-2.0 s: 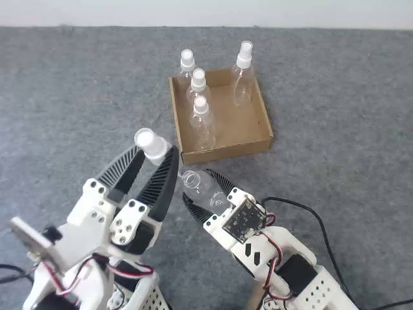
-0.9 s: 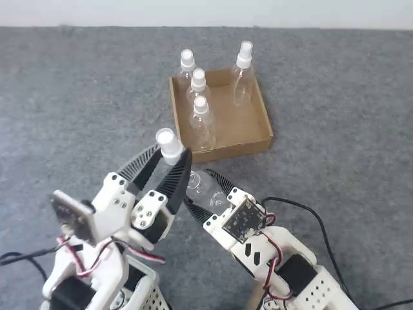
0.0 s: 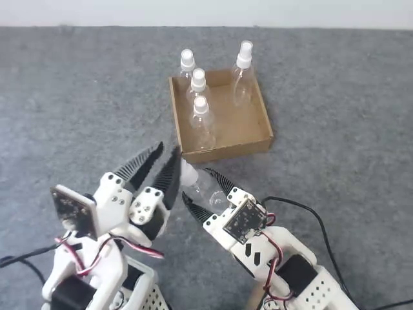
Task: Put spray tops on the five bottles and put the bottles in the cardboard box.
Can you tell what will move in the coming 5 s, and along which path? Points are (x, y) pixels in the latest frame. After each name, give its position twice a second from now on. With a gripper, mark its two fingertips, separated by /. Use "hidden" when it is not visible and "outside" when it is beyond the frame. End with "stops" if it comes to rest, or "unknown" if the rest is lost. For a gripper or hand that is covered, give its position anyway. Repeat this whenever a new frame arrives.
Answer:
white spray top: (184, 170) (184, 170) (184, 171) (189, 168) (195, 165) (200, 161) (205, 157) (205, 157) (205, 156) (203, 163) (216, 172)
clear plastic bottle: (208, 192) (208, 192) (208, 192) (212, 189) (216, 185) (220, 182) (223, 179) (223, 179) (223, 178) (217, 181) (216, 178)
left gripper: (162, 141)/(179, 145) (154, 135)/(168, 138) (159, 135)/(174, 136) (172, 145)/(186, 149) (184, 156)/(198, 162) (175, 154)/(188, 159) (132, 133)/(145, 134) (132, 128)/(144, 128) (137, 125)/(149, 125) (176, 137)/(187, 140) (188, 143)/(199, 147)
right gripper: (182, 191)/(204, 168) (182, 191)/(204, 168) (183, 191)/(203, 168) (188, 187)/(208, 165) (194, 184)/(214, 161) (198, 179)/(218, 158) (200, 173)/(223, 154) (200, 173)/(223, 154) (199, 173)/(223, 154) (194, 178)/(219, 158) (196, 179)/(218, 158)

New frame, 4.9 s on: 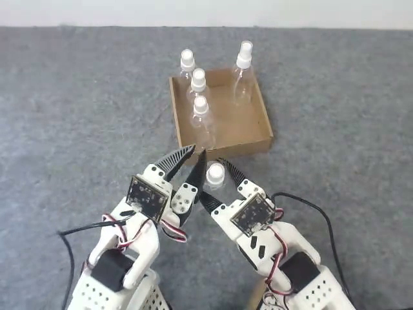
white spray top: (216, 173) (217, 170) (226, 163) (240, 158) (241, 142) (239, 116) (243, 90) (246, 68) (241, 79) (245, 84) (247, 83)
clear plastic bottle: (215, 179) (218, 175) (227, 169) (239, 163) (241, 149) (240, 130) (242, 112) (244, 96) (241, 106) (245, 112) (246, 112)
left gripper: (195, 145)/(205, 149) (163, 136)/(175, 136) (131, 145)/(142, 145) (118, 150)/(128, 149) (118, 150)/(128, 150) (116, 150)/(126, 150) (114, 151)/(124, 150) stops
right gripper: (195, 180)/(217, 158) (199, 174)/(223, 155) (208, 168)/(233, 150) (219, 160)/(245, 142) (218, 145)/(246, 126) (218, 125)/(247, 109) (223, 102)/(252, 93) (226, 83)/(256, 78) (224, 95)/(252, 89) (229, 101)/(256, 95) (231, 100)/(258, 95)

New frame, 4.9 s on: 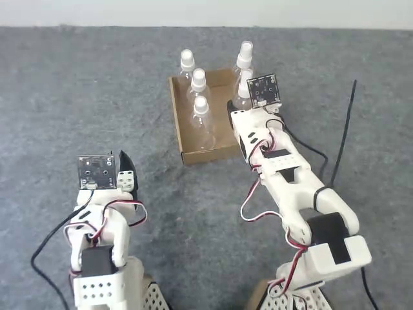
right gripper: (230, 100)/(257, 95) (235, 99)/(263, 96) (235, 102)/(264, 98) (235, 103)/(264, 99) (235, 104)/(264, 100) (238, 112)/(264, 107) (245, 127)/(263, 123) (253, 152)/(267, 148) (256, 161)/(268, 158) (254, 165)/(266, 162) (253, 171)/(265, 168)

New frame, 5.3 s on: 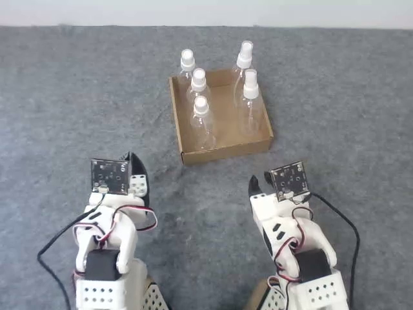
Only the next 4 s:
left gripper: (129, 152)/(132, 152) (148, 162)/(152, 163) (144, 187)/(147, 188) (144, 193)/(147, 194) stops
right gripper: (254, 174)/(265, 172) (258, 208)/(270, 205) (259, 216)/(271, 213) stops

